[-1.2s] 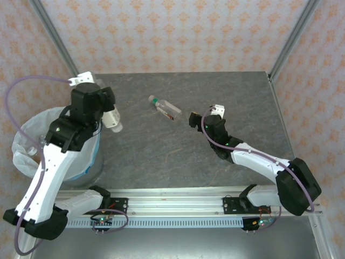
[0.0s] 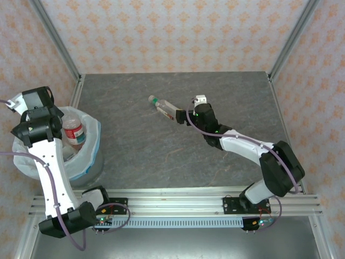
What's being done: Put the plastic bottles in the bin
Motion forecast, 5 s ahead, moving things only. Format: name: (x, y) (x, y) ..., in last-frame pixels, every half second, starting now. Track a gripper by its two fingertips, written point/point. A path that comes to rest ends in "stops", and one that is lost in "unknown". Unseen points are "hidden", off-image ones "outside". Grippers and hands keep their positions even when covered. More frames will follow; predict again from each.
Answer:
clear bottle with green neck band: (167, 109) (167, 109) (167, 109) (165, 108) (165, 106) (167, 104) (163, 100) (156, 102) (151, 105) hidden hidden
robot's left gripper: (23, 131)/(44, 113) (46, 121)/(66, 104) (68, 111)/(85, 97) (76, 107)/(91, 95) (92, 102)/(108, 92) (105, 100)/(119, 90) (122, 101)/(136, 91) (129, 95)/(143, 85) (140, 87)/(146, 82) (135, 87)/(141, 83) (91, 81)/(101, 78)
robot's right gripper: (180, 111)/(198, 109) (172, 112)/(185, 104) (168, 118)/(179, 109) (168, 117)/(175, 111) (168, 118)/(175, 112) (171, 118)/(179, 114) (164, 112)/(172, 108) (156, 113)/(163, 110) (149, 118)/(155, 114) (149, 117)/(161, 110) (178, 100)/(196, 100)

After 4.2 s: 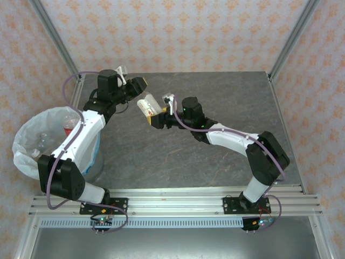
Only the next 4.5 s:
clear bottle with green neck band: (149, 106) hidden hidden hidden (58, 140) (55, 143) stops
robot's left gripper: (140, 86)/(145, 82) (124, 84)/(131, 80) (63, 81)/(75, 76) (38, 102)/(50, 96) (27, 138)/(47, 118) (38, 121)/(56, 100) (120, 87)/(144, 85) (107, 115)/(128, 116) (102, 121)/(121, 120) (101, 121)/(121, 118)
robot's right gripper: (148, 118)/(155, 113) (155, 111)/(170, 104) (180, 100)/(199, 100) (183, 99)/(201, 100) (183, 100)/(202, 101) (187, 101)/(206, 103) (217, 98)/(237, 103) (242, 117)/(259, 124) (233, 118)/(250, 122) (232, 120)/(250, 124)

